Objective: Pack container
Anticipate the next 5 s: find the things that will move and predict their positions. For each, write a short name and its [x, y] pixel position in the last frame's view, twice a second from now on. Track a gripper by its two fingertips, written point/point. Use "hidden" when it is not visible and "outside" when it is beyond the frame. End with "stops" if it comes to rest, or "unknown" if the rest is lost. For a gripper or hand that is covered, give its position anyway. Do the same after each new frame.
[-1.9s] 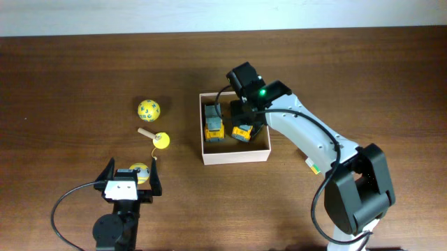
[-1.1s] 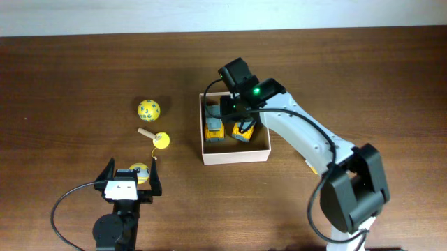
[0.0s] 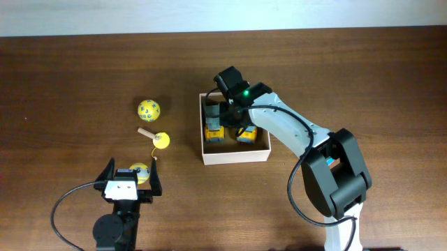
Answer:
yellow and grey toy mixer truck: [248, 125] [253, 125] [255, 125] [255, 125] [255, 125] [256, 125] hidden hidden hidden [257, 122] [257, 122]
robot's right gripper: [232, 120]/[236, 120] [237, 118]/[241, 118] [239, 117]/[243, 116] [244, 124]/[244, 124] [251, 140]/[251, 140] [247, 149]/[247, 149] [248, 145]/[248, 145] [249, 139]/[249, 139] [252, 136]/[252, 136] [248, 136]/[248, 136] [238, 124]/[239, 124]

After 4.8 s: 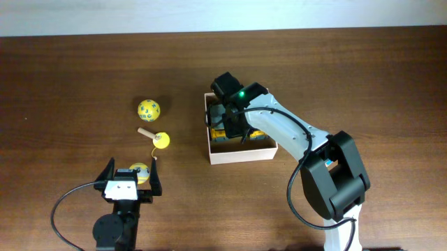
robot's right gripper: [241, 129]/[242, 129] [238, 116]/[238, 116] [243, 110]/[243, 110] [250, 107]/[250, 107] [247, 117]/[247, 117] [244, 118]/[244, 118] [242, 140]/[242, 140] [248, 143]/[248, 143] [254, 137]/[254, 137] [256, 133]/[256, 133] [257, 131]/[257, 131]

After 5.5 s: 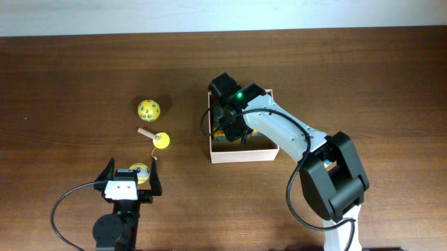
robot's right gripper: [239, 129]/[239, 129] [238, 116]/[238, 116] [247, 111]/[247, 111] [249, 111]/[249, 111] [243, 116]/[243, 116] [234, 113]/[251, 105] [269, 117]/[298, 109] [335, 109]/[370, 117] [322, 155]/[349, 164] [316, 155]/[344, 161] [315, 169]/[337, 184]

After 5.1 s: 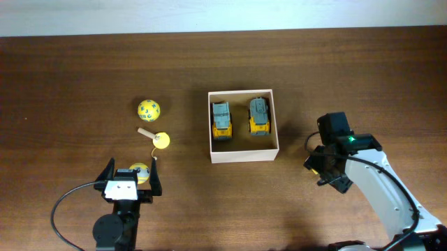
multicoloured puzzle cube: [319, 161] [319, 161] [319, 161] [319, 161] [316, 160] [315, 160] [313, 159] [312, 158] [311, 157] [312, 153] hidden
robot's right gripper: [314, 166]/[336, 182] [312, 146]/[331, 164] [316, 142]/[337, 162] [314, 145]/[334, 164] [309, 143]/[325, 160] [307, 144]/[322, 160] [306, 148]/[321, 164] [306, 150]/[319, 164] [307, 151]/[317, 161] [305, 139]/[318, 147] [296, 113]/[312, 116]

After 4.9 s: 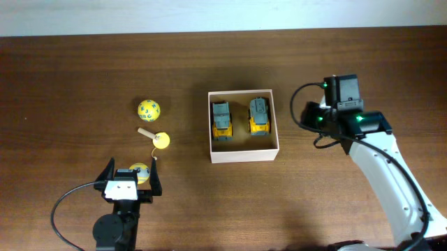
robot's right gripper: [302, 115]/[317, 119] [258, 109]/[274, 107] [248, 112]/[263, 110] [244, 103]/[259, 102] [238, 112]/[252, 111] [236, 109]/[251, 108] [235, 111]/[250, 110] [230, 109]/[245, 108] [228, 108]/[247, 107] [231, 113]/[246, 111] [236, 117]/[240, 117]

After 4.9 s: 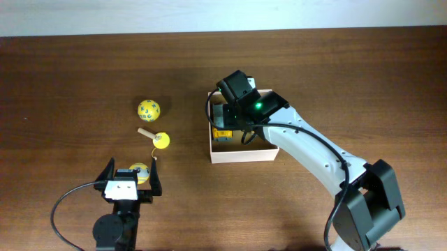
robot's right gripper: [236, 117]/[240, 116] [237, 118]/[240, 118] [239, 129]/[242, 129] [238, 129]/[241, 129] [244, 121]/[247, 122] [243, 118]/[246, 119] [246, 127]/[249, 127] [244, 127]/[250, 127] [249, 104]/[260, 104] [308, 92]/[344, 102] [313, 95]/[350, 105]

